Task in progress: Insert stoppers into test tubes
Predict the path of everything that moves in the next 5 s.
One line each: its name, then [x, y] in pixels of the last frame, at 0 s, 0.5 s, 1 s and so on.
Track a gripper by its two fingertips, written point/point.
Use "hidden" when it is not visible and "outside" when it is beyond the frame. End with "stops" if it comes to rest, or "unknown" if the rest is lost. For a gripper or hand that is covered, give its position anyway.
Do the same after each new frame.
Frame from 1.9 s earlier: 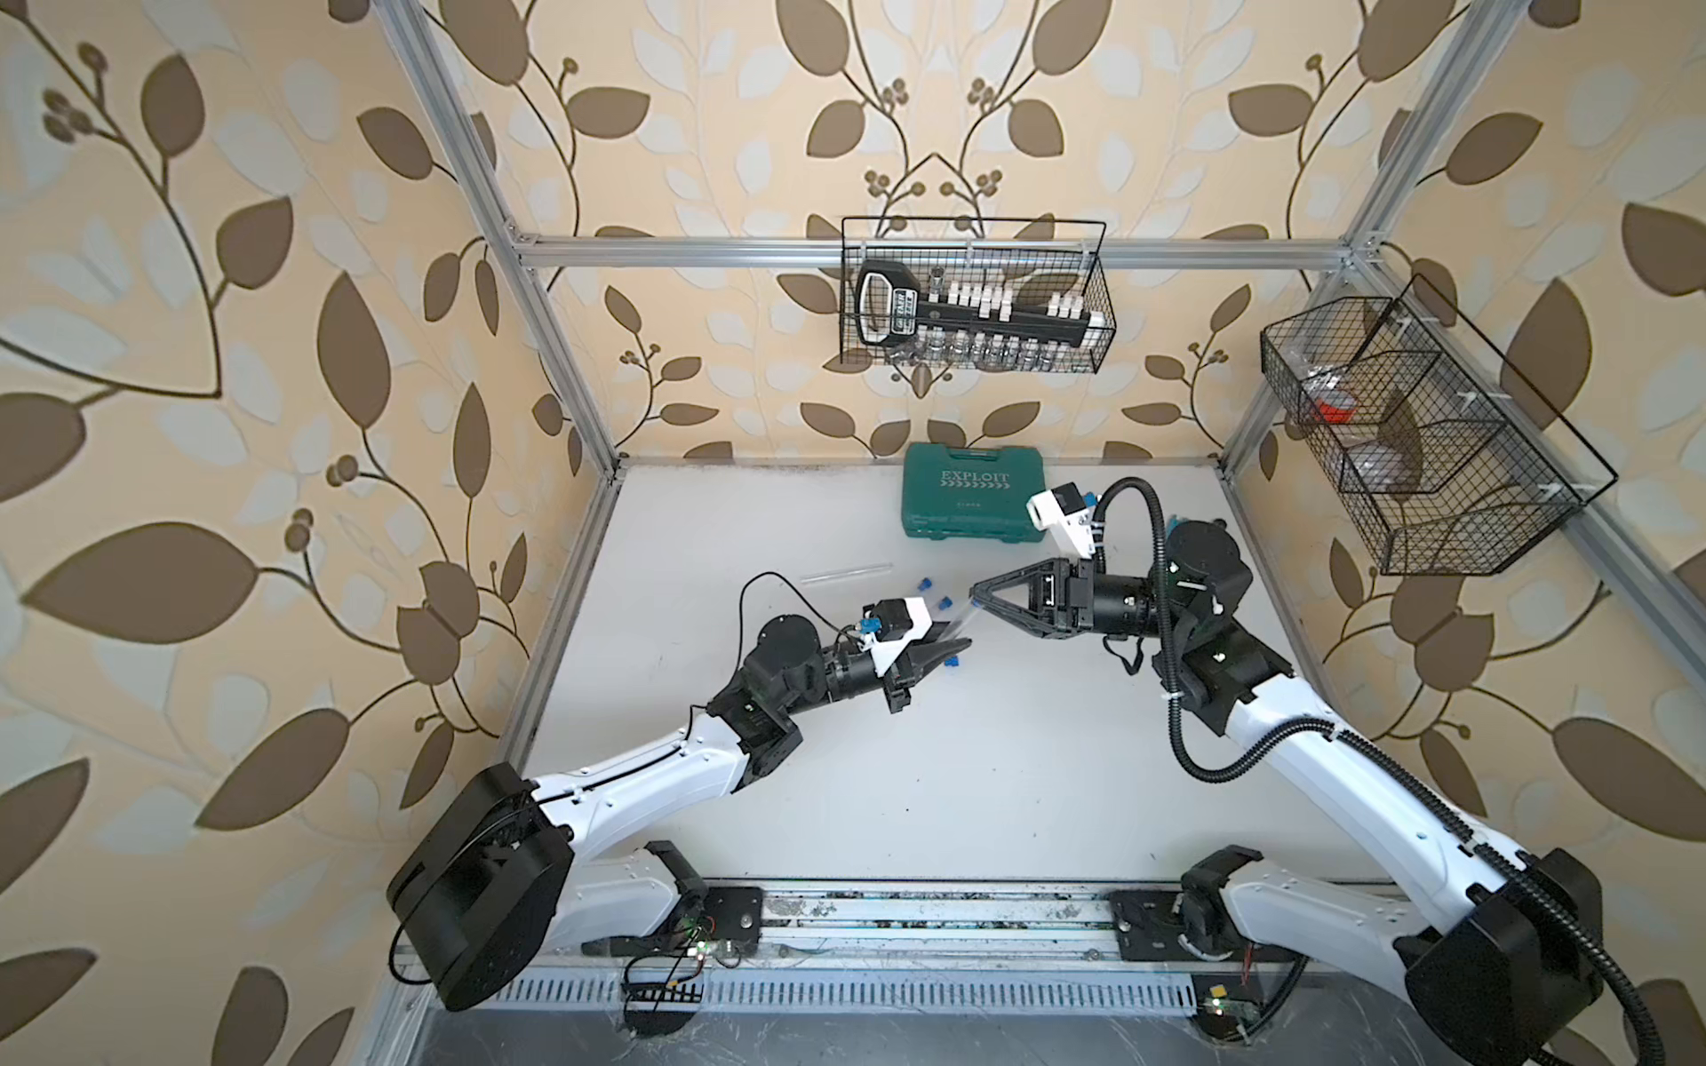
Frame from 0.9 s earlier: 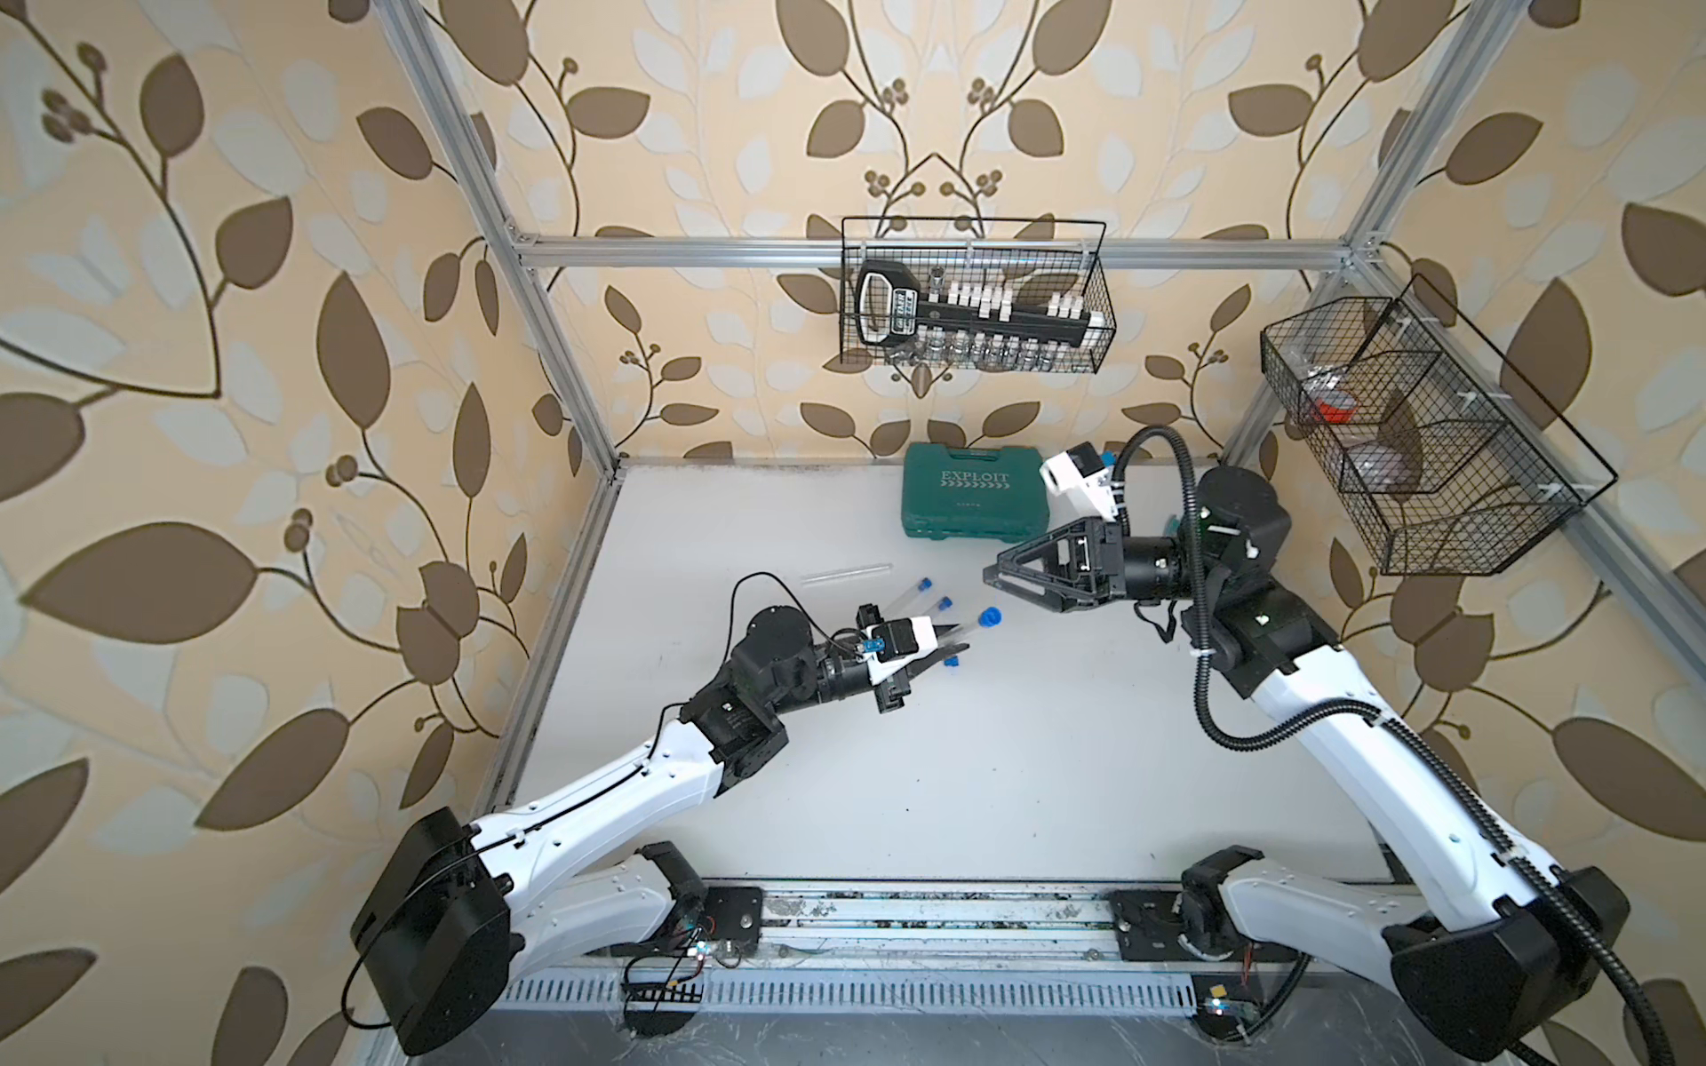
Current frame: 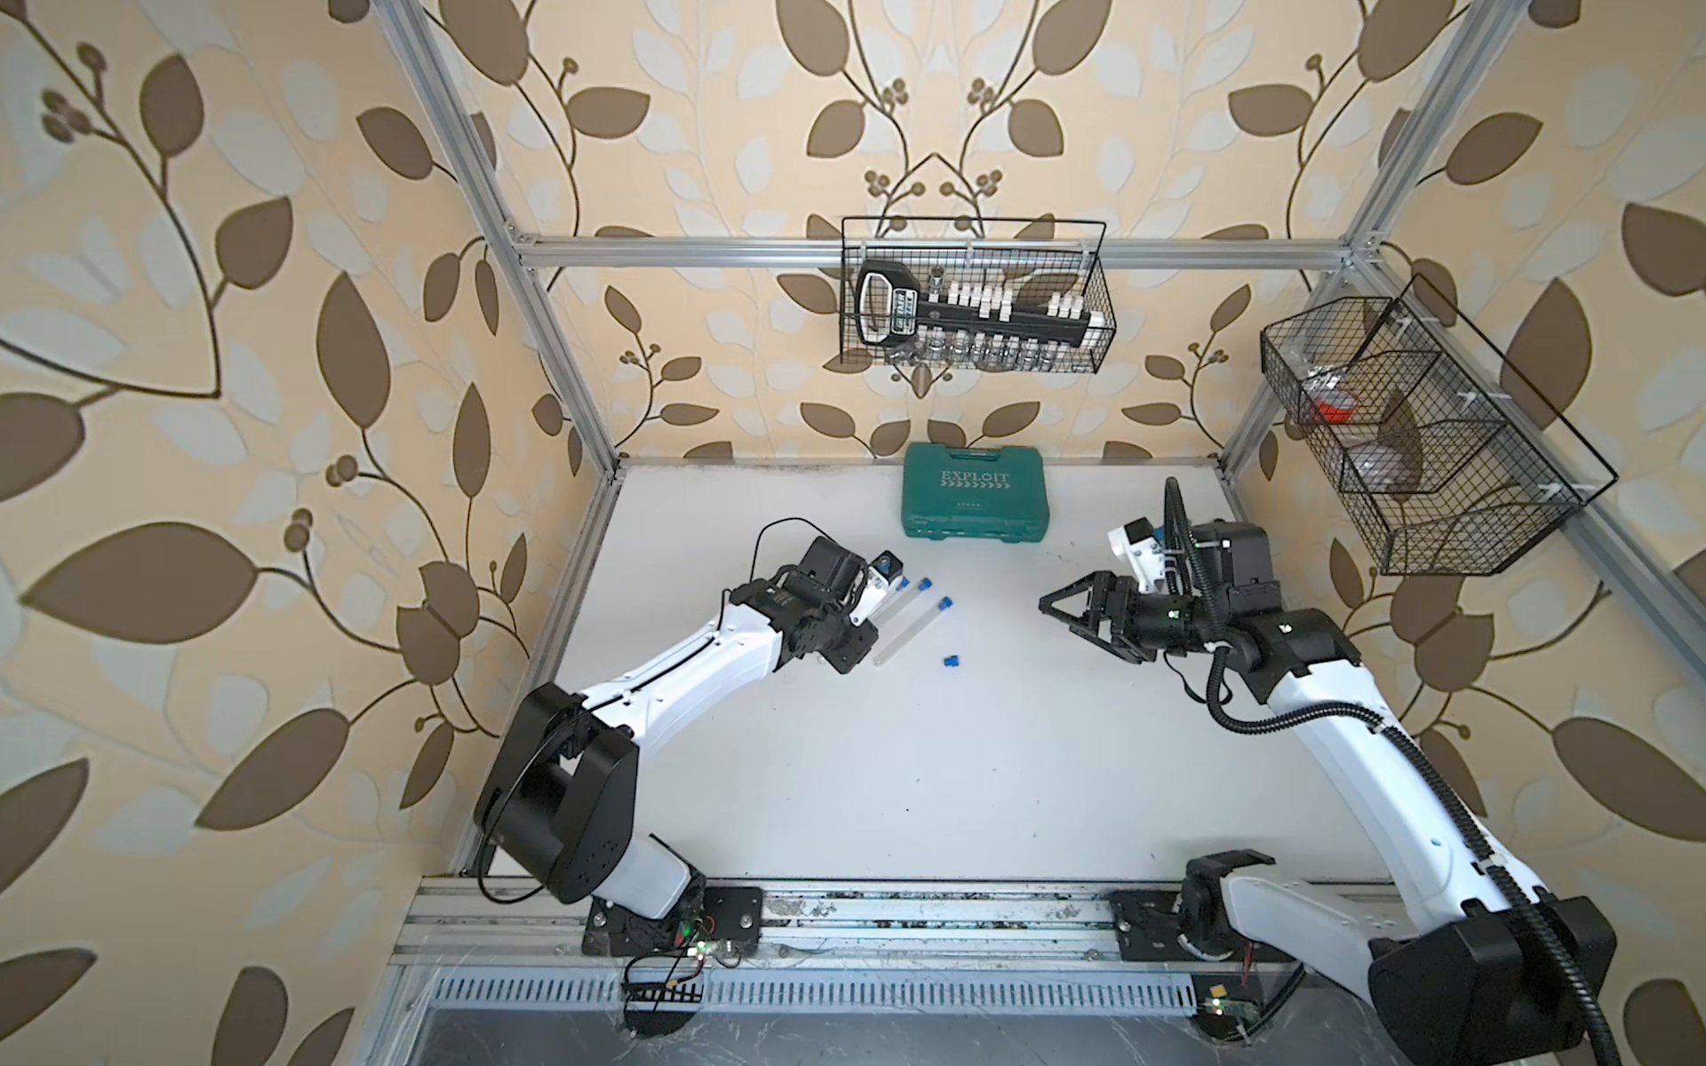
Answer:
robot's left gripper: [854, 629]/[860, 635] [855, 621]/[860, 627] [852, 606]/[856, 612] [855, 609]/[859, 615] [853, 605]/[862, 616] [853, 590]/[867, 607] [844, 566]/[853, 588] [844, 554]/[850, 576] [786, 489]/[809, 501] [701, 524]/[734, 510] [695, 575]/[724, 554]
robot's right gripper: [1042, 604]/[1069, 625] [1041, 614]/[1068, 636] [1038, 614]/[1065, 637] [1037, 611]/[1062, 634] [1036, 611]/[1061, 635] [1036, 611]/[1060, 635] [1036, 612]/[1058, 635] [1032, 616]/[1055, 638] [967, 577]/[997, 566] [880, 584]/[887, 550] [869, 583]/[873, 562]

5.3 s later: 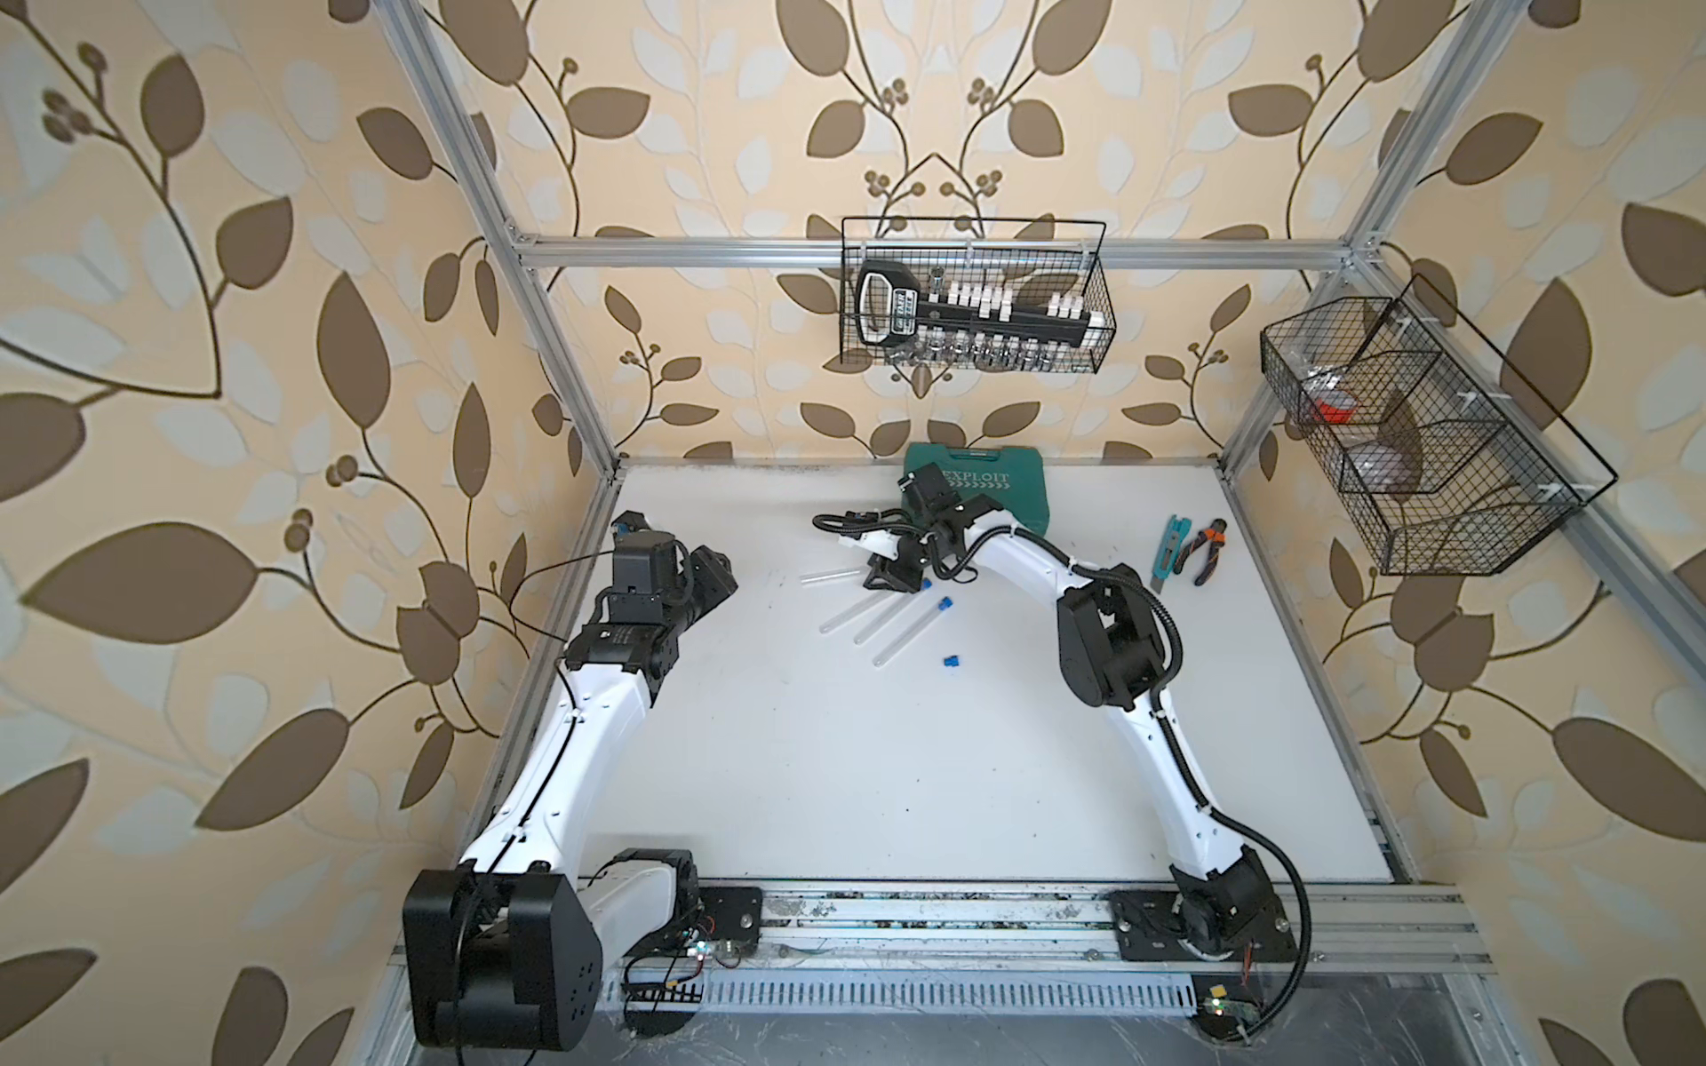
clear test tube: [848, 573] [848, 573] [848, 573] [846, 570] [845, 568] [832, 557] [813, 581] [799, 617] [805, 696] [846, 736] [856, 746]
robot's left gripper: [695, 582]/[723, 560] [693, 584]/[722, 562] [693, 585]/[722, 563] [691, 587]/[720, 566] [689, 587]/[719, 566] [688, 588]/[717, 567] [671, 595]/[702, 572] [628, 615]/[661, 587] [621, 644]/[653, 614] [638, 660]/[668, 629] [646, 667]/[675, 636]
robot's right gripper: [867, 584]/[871, 565] [858, 572]/[863, 553] [857, 575]/[861, 560] [857, 574]/[859, 566] [857, 573]/[857, 568] [847, 563]/[848, 559] [828, 586]/[829, 581] [813, 613]/[813, 608] [835, 702]/[835, 697] [867, 746]/[868, 741] [876, 757]/[878, 744]

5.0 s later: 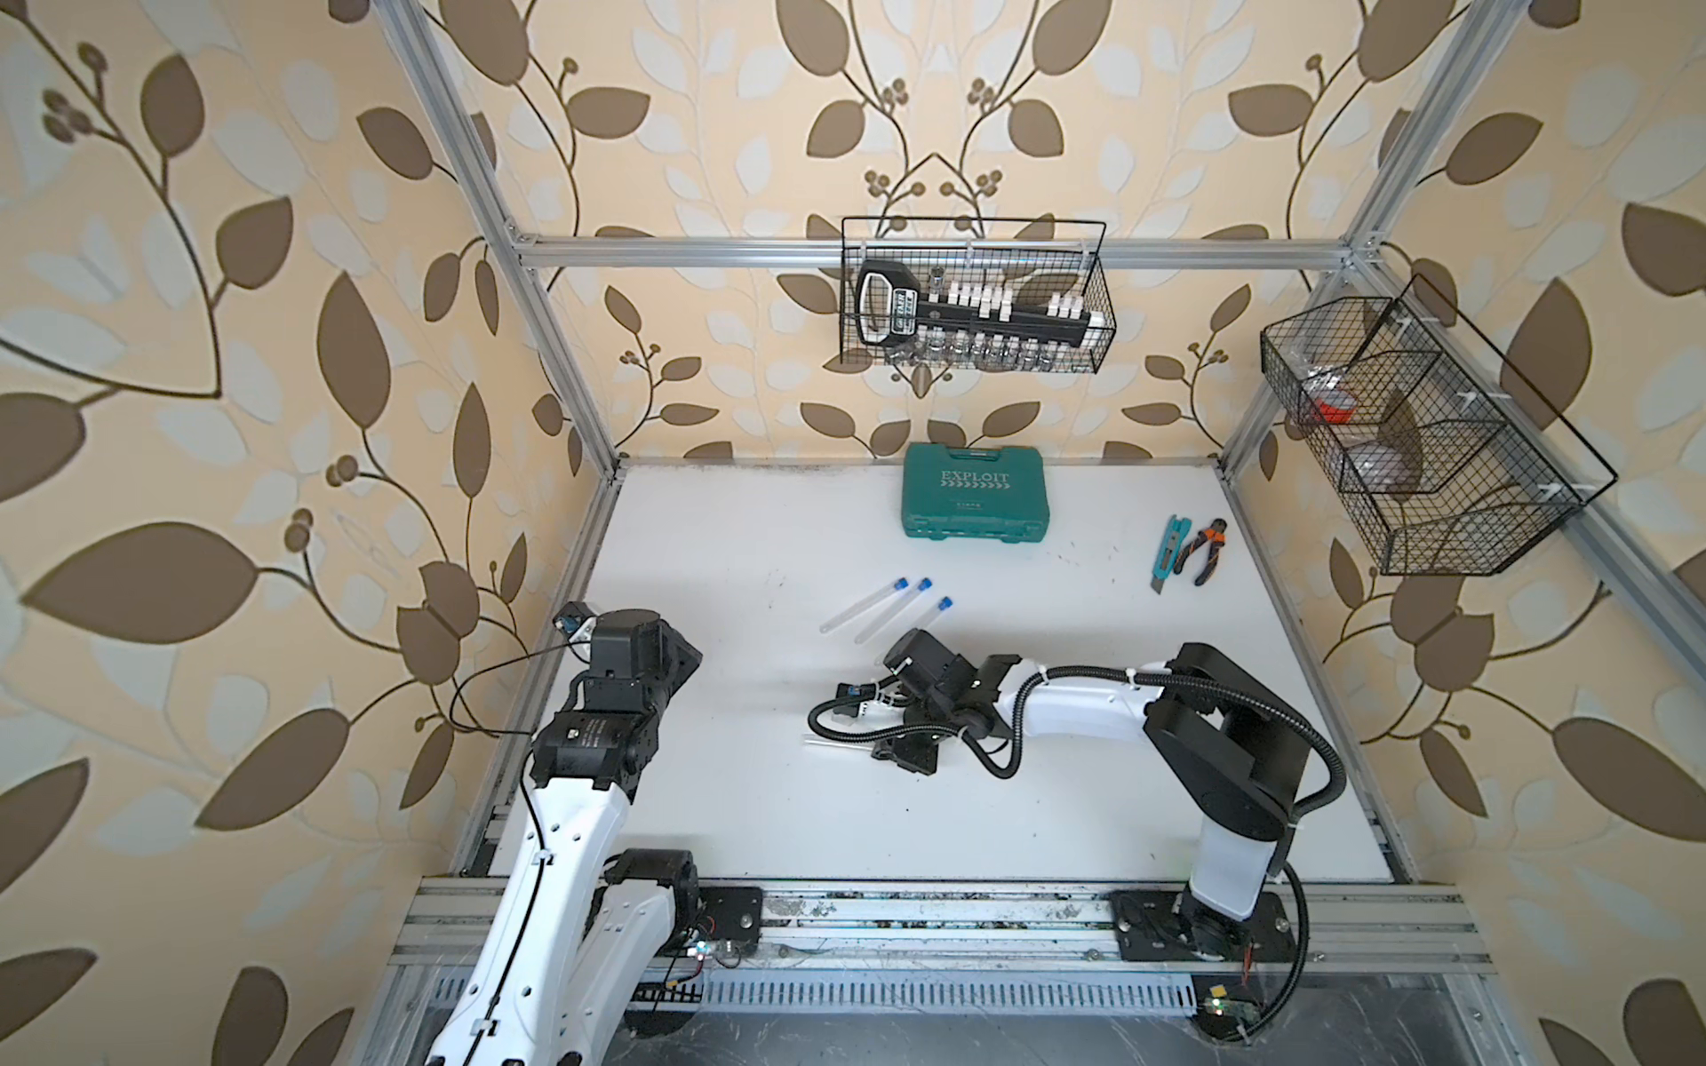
clear test tube: [856, 746] [858, 749] [856, 736] [844, 654] [850, 628] [850, 624] [840, 621] stops
robot's left gripper: [646, 667]/[674, 636] [651, 664]/[680, 632] [665, 660]/[694, 631] [738, 594]/[765, 576] [809, 592]/[833, 582] [820, 587]/[837, 577] stops
robot's right gripper: [875, 756]/[877, 744] [881, 760]/[883, 746] [882, 753]/[883, 748] [863, 675]/[866, 671] [861, 640]/[864, 639] [851, 626]/[854, 626] [840, 628]/[843, 628] [836, 627]/[838, 626] [826, 631]/[846, 628] [826, 643]/[836, 641] [824, 643]/[828, 642]

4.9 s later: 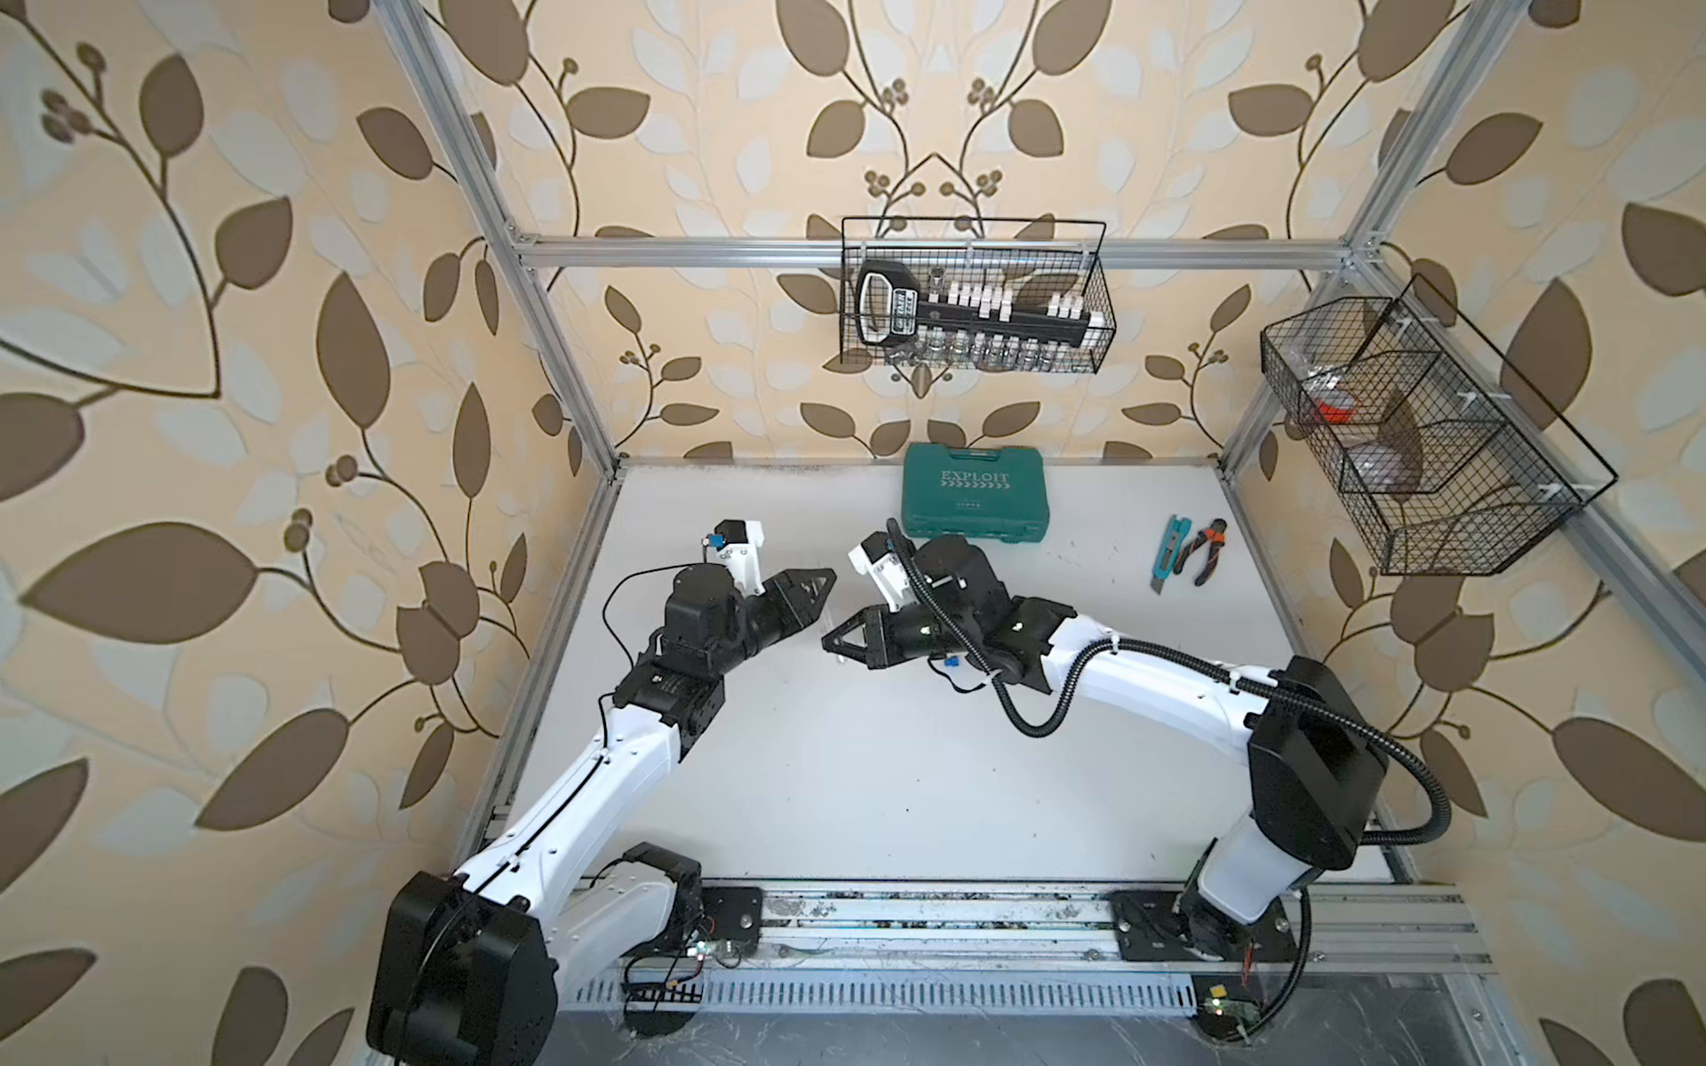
clear test tube: [832, 618] [829, 618] [826, 618] [824, 621] [824, 634] [847, 653] [852, 653] [853, 653] [846, 658] stops
robot's left gripper: [819, 580]/[831, 573] [819, 580]/[829, 574] [822, 580]/[830, 576] [823, 582]/[829, 580] [845, 605]/[851, 611] [869, 636]/[873, 645] [872, 632]/[876, 641] [871, 637]/[875, 647] [857, 634]/[865, 656] stops
robot's right gripper: [825, 642]/[829, 641] [823, 643]/[826, 642] [819, 642]/[823, 641] [815, 640]/[834, 635] [908, 604]/[924, 601] [872, 614]/[887, 617] [865, 622]/[874, 625] stops

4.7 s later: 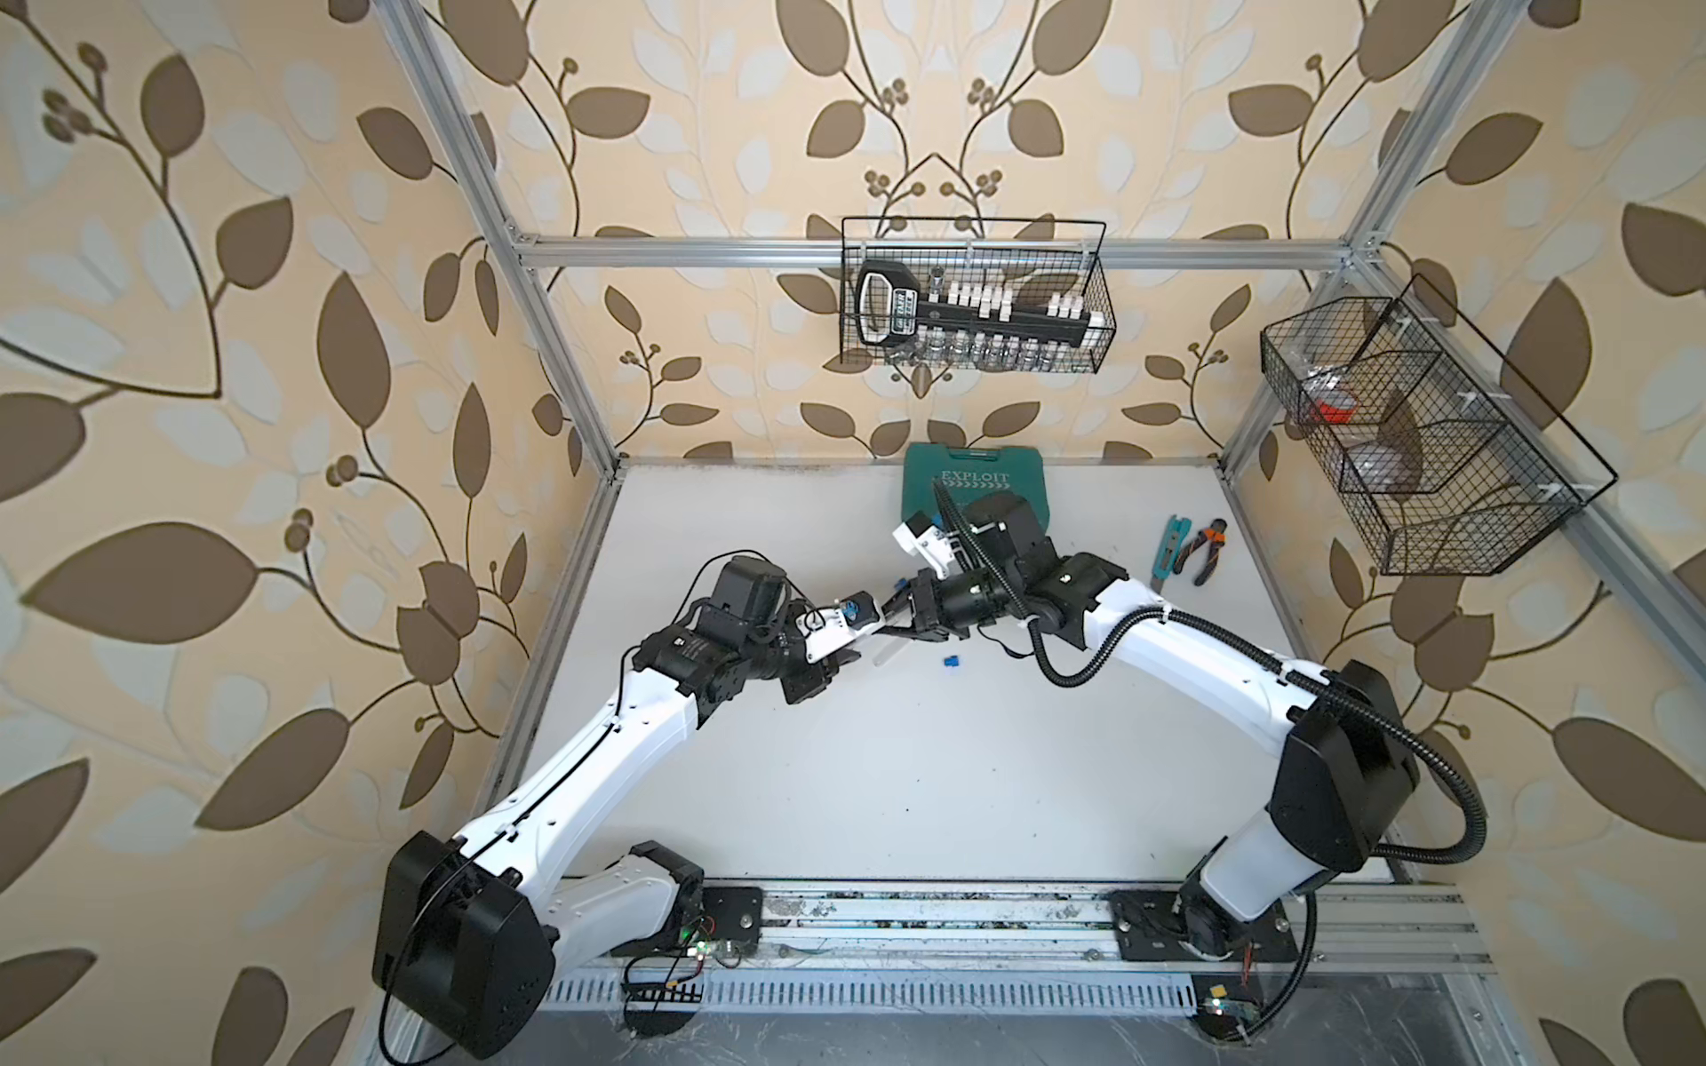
robot's left gripper: [853, 645]/[856, 656] [850, 645]/[853, 655] [836, 645]/[840, 654] [830, 648]/[834, 656] [830, 652]/[834, 660] [829, 653]/[833, 661] [829, 653]/[833, 661] [829, 654]/[833, 662] [828, 656]/[833, 664] [847, 667]/[849, 676] [867, 687]/[866, 697]
robot's right gripper: [870, 624]/[873, 625] [876, 604]/[889, 610] [985, 594]/[1002, 579] [982, 678]/[982, 649] [970, 679]/[969, 653] [960, 675]/[959, 654] [957, 674]/[956, 660] [956, 672]/[955, 660] [955, 669]/[954, 662] [961, 660]/[961, 654] [946, 715]/[946, 711]

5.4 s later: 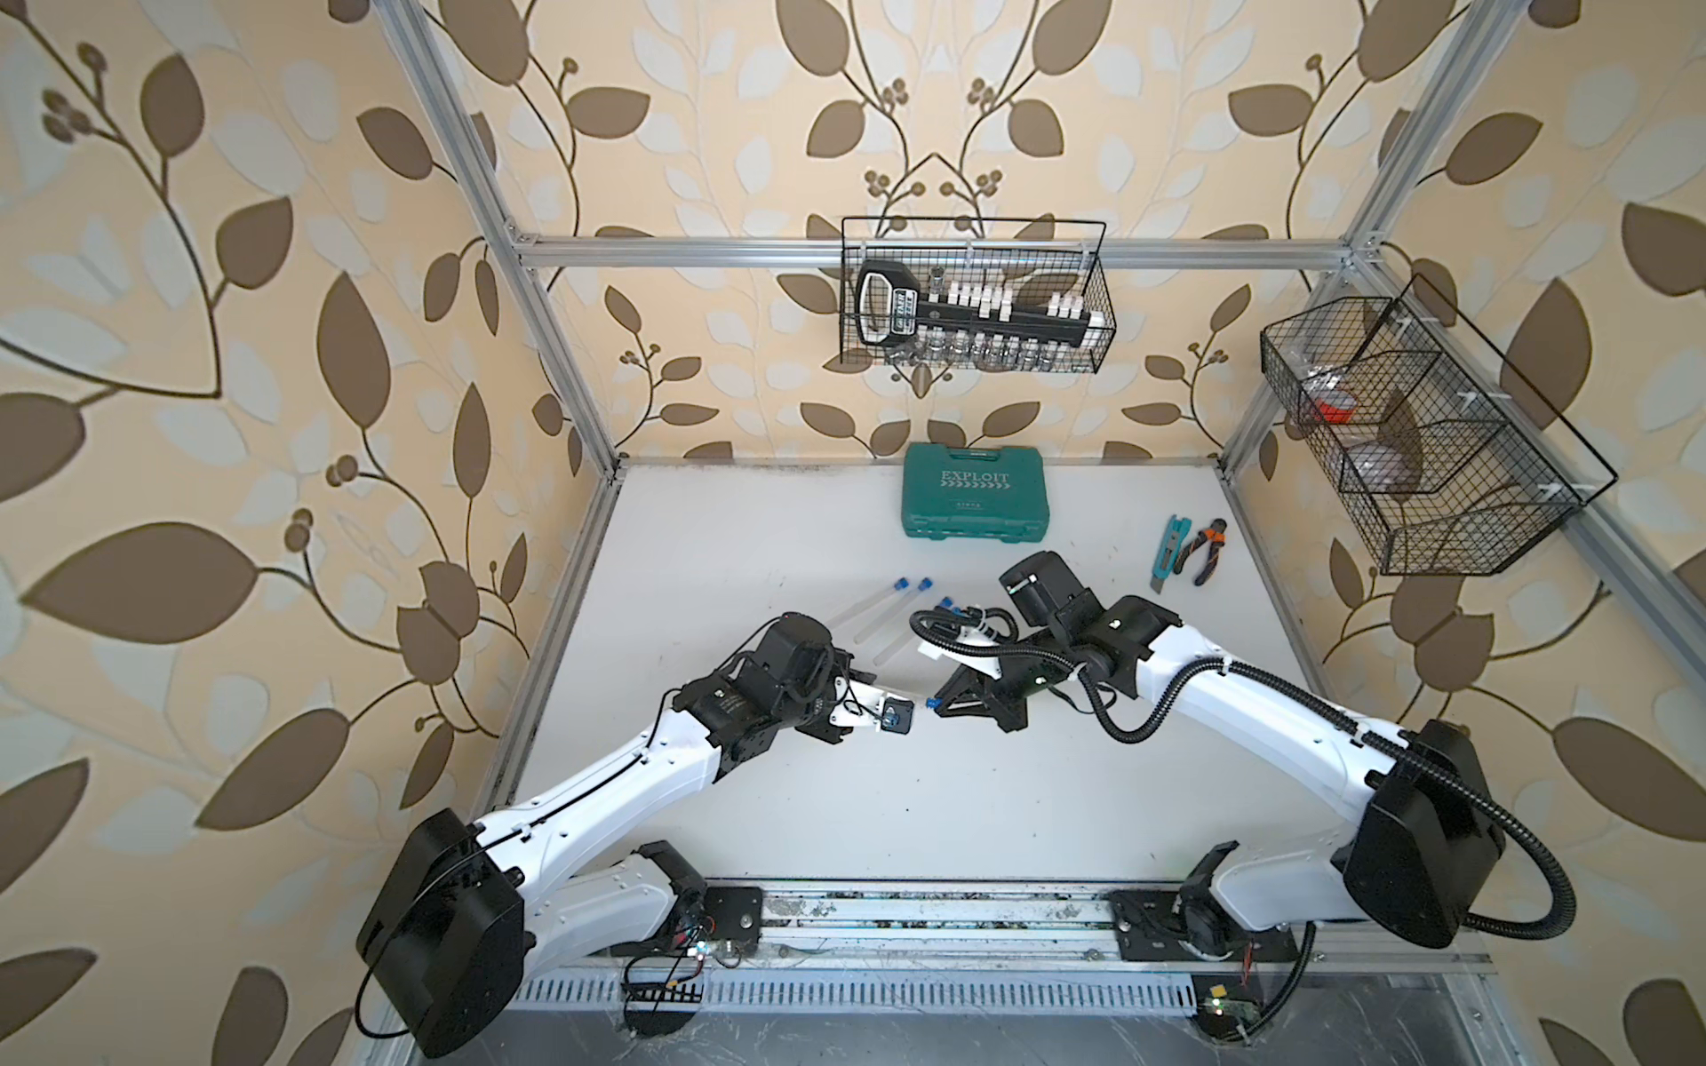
clear test tube: [861, 685] [863, 685] [864, 683] [860, 682] [874, 702] [895, 711] [913, 695] [930, 673] [933, 672] [933, 672] [938, 658]
blue stopper: [930, 701] [927, 701] [919, 697] [911, 691] [927, 714] [952, 707] [954, 675] [945, 639] [941, 637] [941, 637] [946, 621]
robot's left gripper: [871, 680]/[870, 689] [872, 681]/[871, 690] [867, 671]/[865, 680] [859, 667]/[857, 676] [855, 677]/[854, 686] [908, 715]/[907, 725] [932, 677]/[937, 685] [939, 669]/[944, 677] [938, 672]/[943, 680] [939, 671]/[944, 679] [947, 657]/[952, 666]
robot's right gripper: [938, 710]/[938, 706] [933, 710]/[933, 706] [925, 703]/[926, 700] [911, 694]/[912, 692] [905, 695]/[907, 692] [928, 592]/[946, 564] [961, 615]/[971, 626] [952, 618]/[956, 637] [942, 623]/[947, 640] [941, 624]/[944, 639] [943, 609]/[943, 622]

